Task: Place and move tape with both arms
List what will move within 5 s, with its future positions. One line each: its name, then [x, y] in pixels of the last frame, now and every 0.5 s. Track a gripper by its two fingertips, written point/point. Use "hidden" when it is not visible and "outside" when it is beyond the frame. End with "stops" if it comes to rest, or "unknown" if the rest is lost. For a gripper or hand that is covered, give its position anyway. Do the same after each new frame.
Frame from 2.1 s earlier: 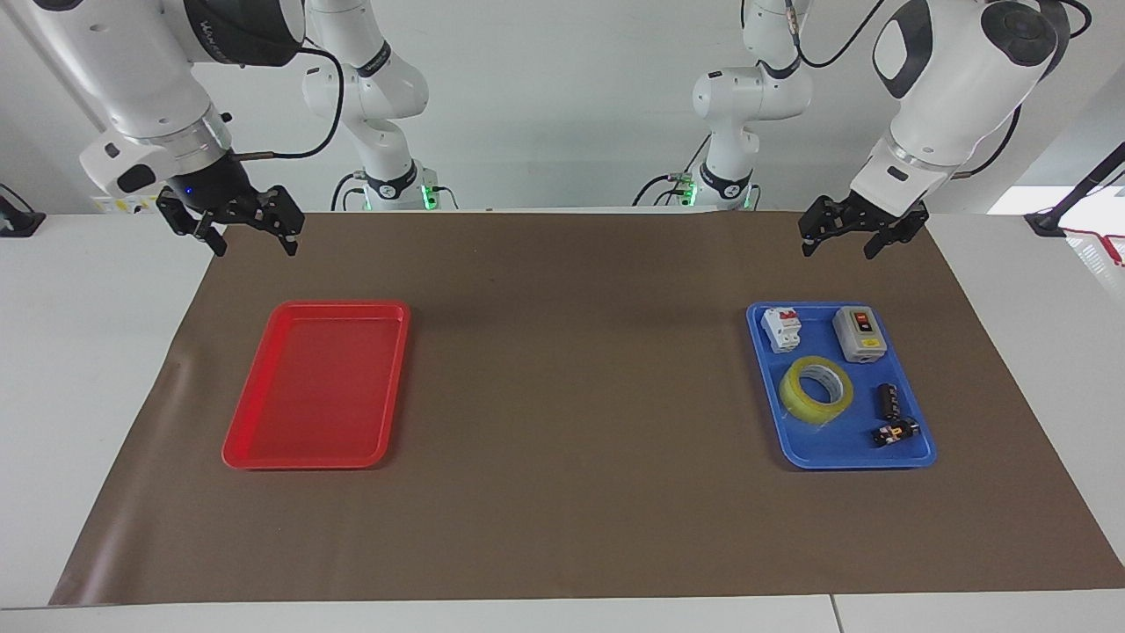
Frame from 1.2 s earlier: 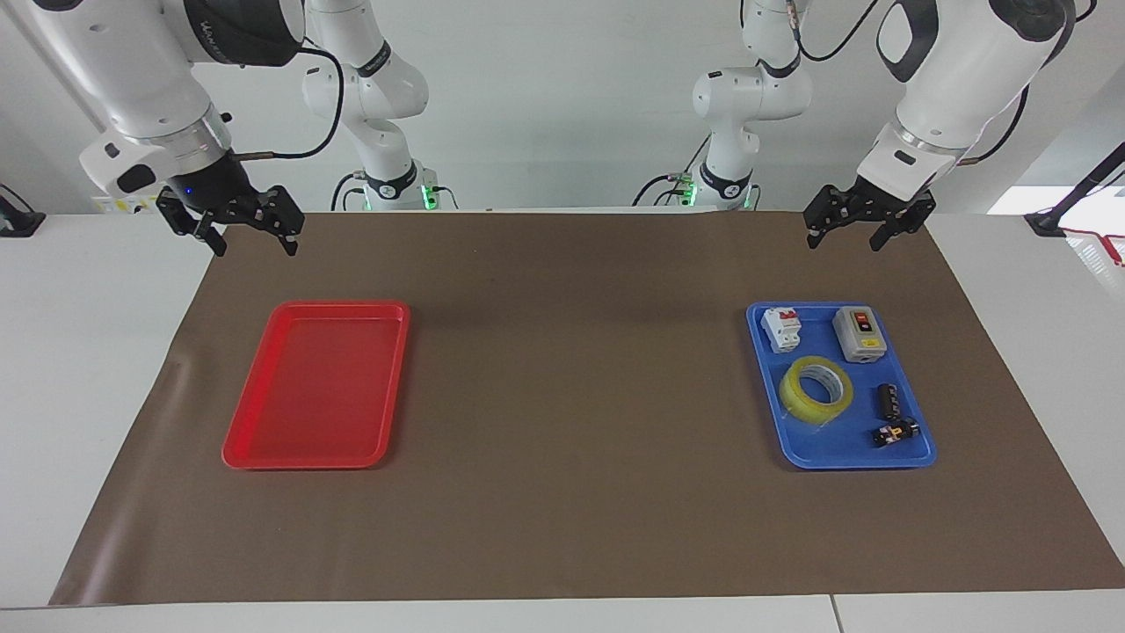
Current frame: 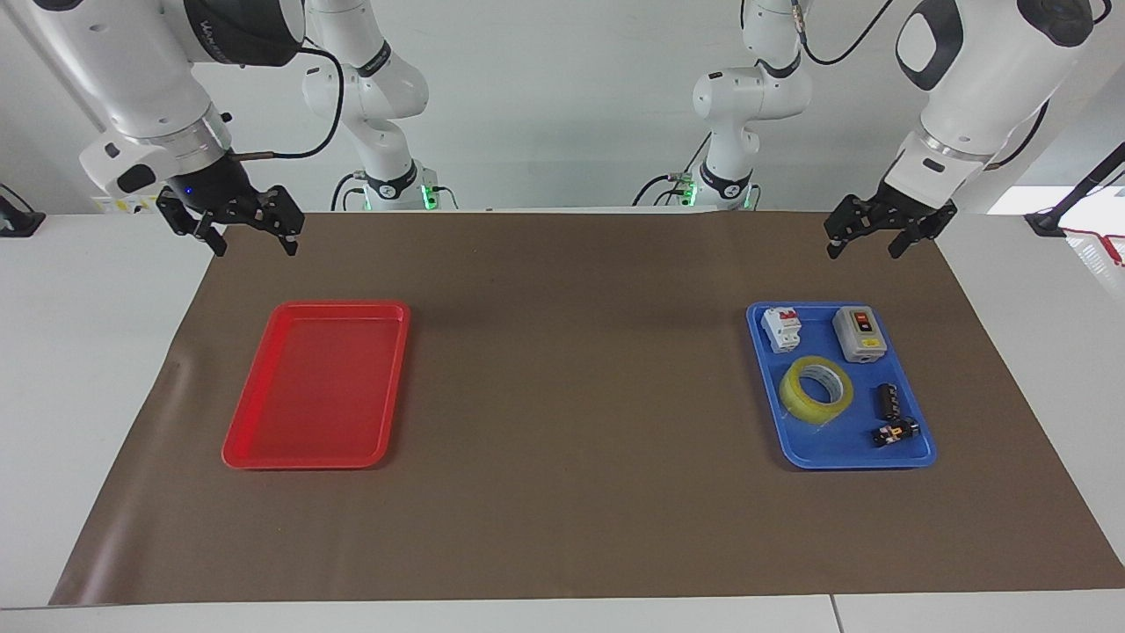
yellow tape roll: [816, 389] [816, 389] [816, 389] [816, 387] [793, 381] [704, 370] [590, 386] [563, 392] stops
robot's left gripper: [837, 255]/[894, 254] [867, 356]/[915, 349] [843, 381]/[881, 374] [831, 381]/[858, 376] [834, 380]/[844, 378] [738, 362]/[749, 359] [591, 377]/[602, 373] [579, 385]/[590, 381] [608, 389]/[652, 369] [781, 312]/[835, 297] [822, 248]/[877, 239]
robot's right gripper: [223, 250]/[290, 250] [223, 250]/[290, 250] [223, 250]/[290, 250] [223, 250]/[290, 250] [223, 250]/[290, 250] [223, 250]/[290, 250] [223, 250]/[290, 250] [233, 252]/[298, 251] [323, 300]/[386, 293] [461, 350]/[516, 347] [517, 392]/[567, 389]

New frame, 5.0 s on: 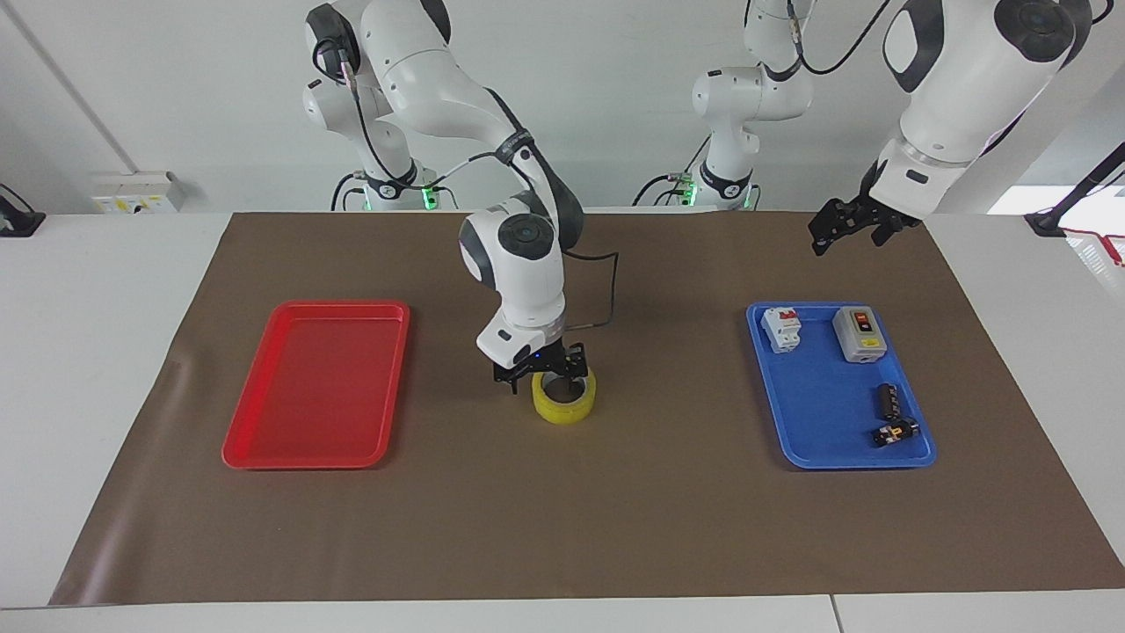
yellow tape roll: [564, 389] [563, 389] [534, 389] [458, 389] [350, 382] [321, 372] stops
robot's right gripper: [517, 390]/[567, 387] [513, 399]/[556, 392] [527, 397]/[538, 395] [437, 398]/[450, 397] [294, 392]/[307, 388] [291, 387]/[303, 383] [296, 386]/[308, 383] [283, 388]/[317, 379] [255, 337]/[311, 336] [214, 239]/[276, 243] [219, 226]/[280, 231]

